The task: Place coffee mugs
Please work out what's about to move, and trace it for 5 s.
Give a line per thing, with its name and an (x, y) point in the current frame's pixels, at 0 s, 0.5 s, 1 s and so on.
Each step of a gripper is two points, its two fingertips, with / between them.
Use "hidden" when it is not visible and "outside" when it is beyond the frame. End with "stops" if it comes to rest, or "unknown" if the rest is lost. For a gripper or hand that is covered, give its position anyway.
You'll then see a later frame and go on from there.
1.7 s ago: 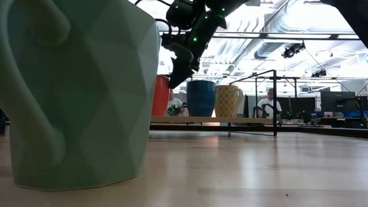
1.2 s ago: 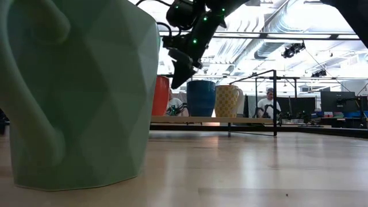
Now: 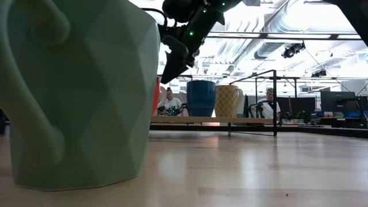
robot's right gripper: (163, 82)/(164, 83) (165, 82)/(166, 82) (160, 79)/(161, 79) (159, 91)/(161, 91) (155, 88)/(156, 89) (150, 89)/(152, 89) (180, 101)/(181, 101) (187, 103)/(188, 102) (185, 102)/(186, 101) (188, 104)/(189, 103) (209, 104)/(211, 103)

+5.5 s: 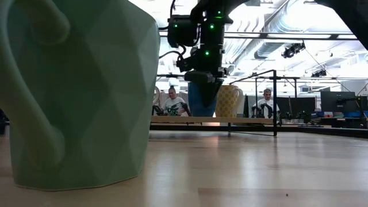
robot's left gripper: (38, 29)/(28, 23) (38, 29)/(29, 23) (38, 29)/(29, 23) (39, 29)/(29, 22) (39, 29)/(29, 22) (38, 29)/(29, 22) (38, 28)/(30, 21) (40, 24)/(31, 16) (41, 20)/(32, 9) stops
robot's right gripper: (207, 106)/(209, 105) (203, 106)/(205, 105) (202, 106)/(204, 105) (201, 106)/(203, 105) (201, 108)/(203, 108) (260, 60)/(258, 60) outside outside outside outside (342, 82)/(342, 82)

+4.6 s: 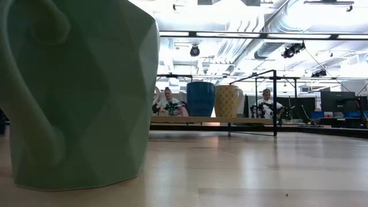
red and white lattice mug: hidden (337, 91) (260, 75) (247, 88) (245, 95) stops
robot's left gripper: (41, 19)/(32, 9) (41, 19)/(32, 8) (41, 19)/(32, 8) (42, 19)/(32, 9) (42, 19)/(32, 9) (42, 19)/(32, 9) (42, 19)/(32, 9) (43, 13)/(33, 0) (45, 7)/outside stops
robot's right gripper: outside (320, 75)/(320, 75) (263, 72)/(263, 72) (247, 81)/(247, 81) (246, 90)/(246, 90) (247, 91)/(248, 91) (244, 83)/(246, 83) (295, 17)/(295, 22) outside outside outside

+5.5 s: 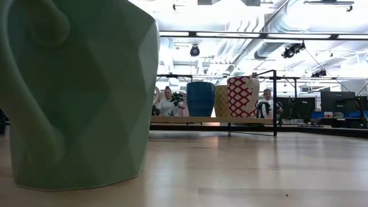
blue and white patterned mug: hidden hidden hidden (279, 14) (213, 29) (204, 55) (209, 75) (211, 84) (211, 90) (211, 93) (210, 94)
robot's left gripper: (45, 7)/outside (45, 7)/outside (46, 7)/outside (53, 8)/outside stops
robot's right gripper: outside outside outside (270, 11)/(270, 11) (218, 31)/(218, 31) (207, 56)/(207, 56) (212, 78)/(212, 78) (212, 83)/(212, 83) (212, 88)/(212, 88) (212, 89)/(213, 89) (214, 89)/(215, 88)

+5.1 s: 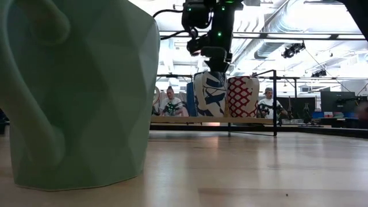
robot's left gripper: (54, 7)/outside (54, 7)/outside (51, 7)/outside (51, 7)/outside (51, 6)/outside outside outside outside outside outside outside
robot's right gripper: (214, 88)/(215, 87) (214, 63)/(216, 64) (233, 26)/(235, 28) (260, 12)/(261, 14) outside outside outside outside outside outside outside

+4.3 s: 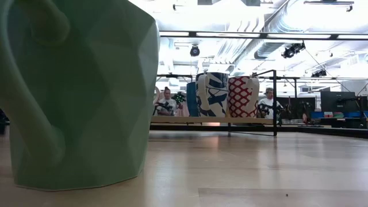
dark red mug: hidden hidden hidden hidden hidden hidden hidden hidden hidden (317, 0) (217, 2)
robot's right gripper: outside outside (311, 14)/(314, 17) outside outside outside outside outside outside outside outside

